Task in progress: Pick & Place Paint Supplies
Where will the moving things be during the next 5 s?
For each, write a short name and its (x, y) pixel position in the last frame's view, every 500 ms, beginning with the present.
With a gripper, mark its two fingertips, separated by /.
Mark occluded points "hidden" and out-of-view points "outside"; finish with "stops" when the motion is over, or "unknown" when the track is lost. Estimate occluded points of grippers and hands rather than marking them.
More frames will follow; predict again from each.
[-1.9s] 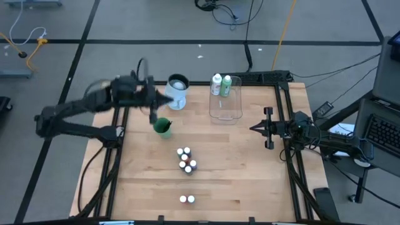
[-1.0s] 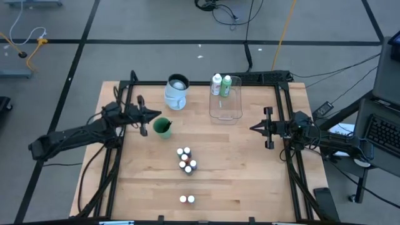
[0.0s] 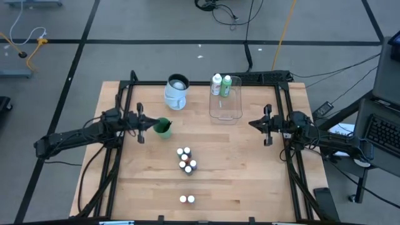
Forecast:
robot's right gripper: (248, 124)/(248, 124) (249, 124)/(249, 124) (249, 124)/(249, 124) (249, 124)/(249, 124) (249, 124)/(249, 124) (249, 124)/(249, 124) (249, 124)/(249, 124) (249, 124)/(249, 124) (249, 122)/(249, 122) (225, 131)/(225, 130) (201, 162)/(199, 154)

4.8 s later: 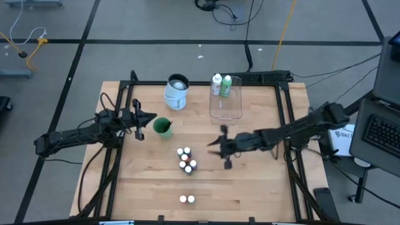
purple paint bottle: (193, 165) (193, 165) (193, 165) (193, 165) (193, 165) (193, 165) (193, 165) (199, 159) (213, 141) (222, 113) (221, 101)
robot's right gripper: (207, 151)/(207, 146) (196, 169)/(193, 160) (193, 170)/(190, 160) (193, 168)/(190, 159) (193, 168)/(190, 160) (192, 167)/(190, 160) (192, 166)/(191, 161) (194, 164)/(193, 159) (215, 140)/(215, 134) (224, 106)/(226, 101) (217, 98)/(219, 94)

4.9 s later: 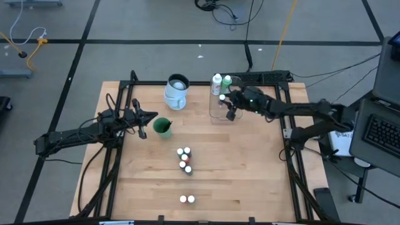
purple paint bottle: (221, 101) (219, 99) (217, 98) (216, 98) (216, 98) (216, 97) stops
robot's right gripper: (220, 98)/(222, 94) (216, 91)/(219, 88) (212, 94)/(214, 91) (214, 94)/(216, 91) (214, 94)/(216, 90) (214, 94)/(216, 90) (215, 91)/(218, 88) (211, 93)/(214, 90) (210, 95)/(213, 90) (223, 87)/(227, 81) (241, 124)/(241, 123)

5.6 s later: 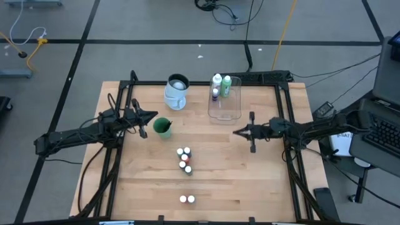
red paint bottle: (183, 199) (183, 199) (183, 199) (183, 199) (183, 199) (183, 199) (183, 199) hidden hidden hidden (167, 172)
robot's left gripper: (158, 112)/(158, 112) (158, 112)/(158, 113) (158, 117)/(158, 118) (171, 146)/(171, 147) (178, 182)/(177, 184) (185, 190)/(181, 202) (186, 193)/(181, 208) (188, 194)/(185, 206) (186, 197)/(184, 205) (181, 198)/(179, 203) (170, 177)/(168, 182)
robot's right gripper: (232, 132)/(232, 131) (242, 129)/(242, 129) (244, 132)/(244, 132) stops

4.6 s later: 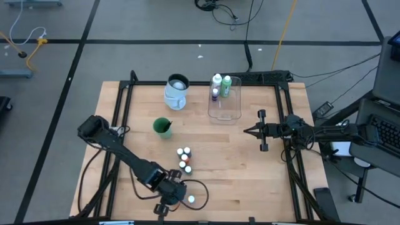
red paint bottle: hidden (167, 172) (170, 146) (209, 108) hidden hidden hidden hidden hidden hidden hidden
robot's left gripper: (178, 197)/(176, 202) (167, 170)/(166, 175) (166, 141)/(166, 146) (205, 104)/(206, 108) (226, 89)/(227, 93) (223, 87)/(225, 90) (224, 88)/(226, 91) (222, 88)/(225, 91) (223, 93)/(225, 96) (222, 93)/(226, 98) (222, 85)/(225, 91)

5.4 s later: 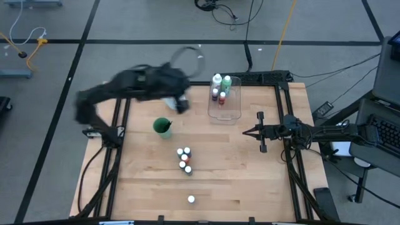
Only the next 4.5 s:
robot's left gripper: (192, 85)/(193, 85) (172, 102)/(172, 102) (163, 113)/(163, 113) (164, 119)/(164, 119) (164, 113)/(164, 113) stops
robot's right gripper: (243, 135)/(243, 134) (243, 134)/(243, 134) (243, 125)/(243, 124) (230, 145)/(230, 144) (199, 169)/(197, 162) (194, 203)/(187, 193) (190, 203)/(183, 193) (193, 205)/(186, 195) stops

